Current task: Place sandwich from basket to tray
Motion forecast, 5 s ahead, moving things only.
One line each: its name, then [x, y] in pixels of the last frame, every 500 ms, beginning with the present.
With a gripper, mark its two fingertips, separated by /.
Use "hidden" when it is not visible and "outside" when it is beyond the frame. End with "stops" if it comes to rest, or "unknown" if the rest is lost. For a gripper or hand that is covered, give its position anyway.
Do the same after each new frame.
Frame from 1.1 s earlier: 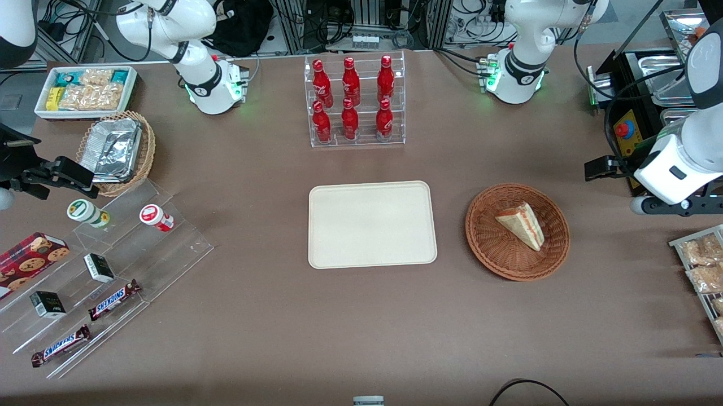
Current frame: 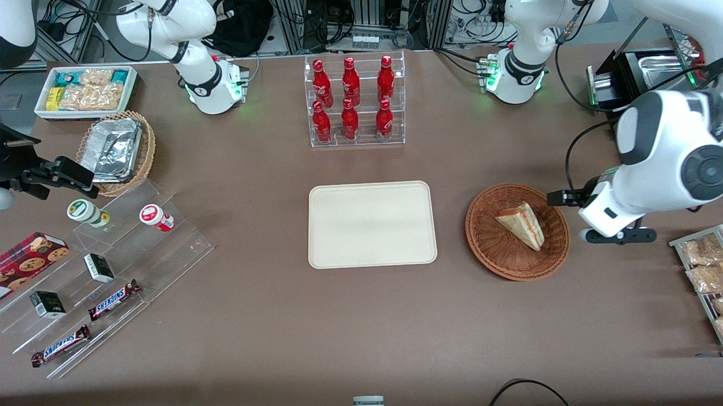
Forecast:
gripper: [553, 202]/[591, 201] [534, 213]/[568, 212] [520, 221]/[551, 210] [516, 228]/[542, 211] [517, 232]/[537, 210] [514, 235]/[531, 210] [514, 227]/[532, 203] [520, 227]/[537, 202] [518, 228]/[535, 203] [514, 226]/[530, 203] [519, 218]/[525, 210]

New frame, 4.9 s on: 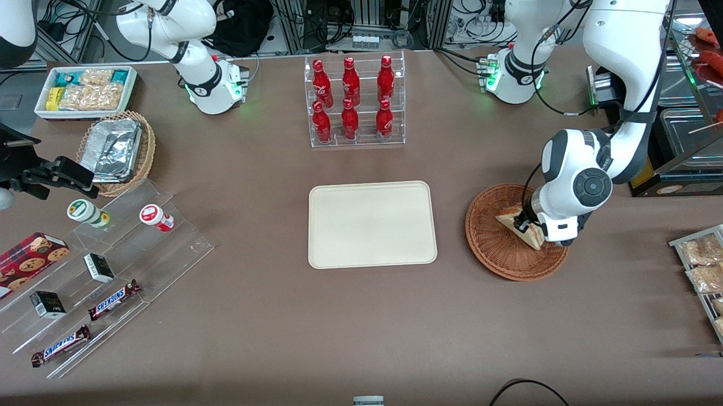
triangular sandwich: [521, 224] [524, 226] [495, 226] [442, 227] [406, 228] [377, 229] [377, 227] [374, 221] stops
gripper: [518, 220]/[525, 209] [524, 217]/[528, 211] [496, 211]/[500, 209] [442, 209]/[447, 208] [394, 211]/[398, 210] [376, 216]/[380, 214] [374, 214]/[380, 212] [370, 207]/[380, 205] [357, 213]/[386, 205] [387, 212]/[422, 203] [437, 219]/[474, 209]

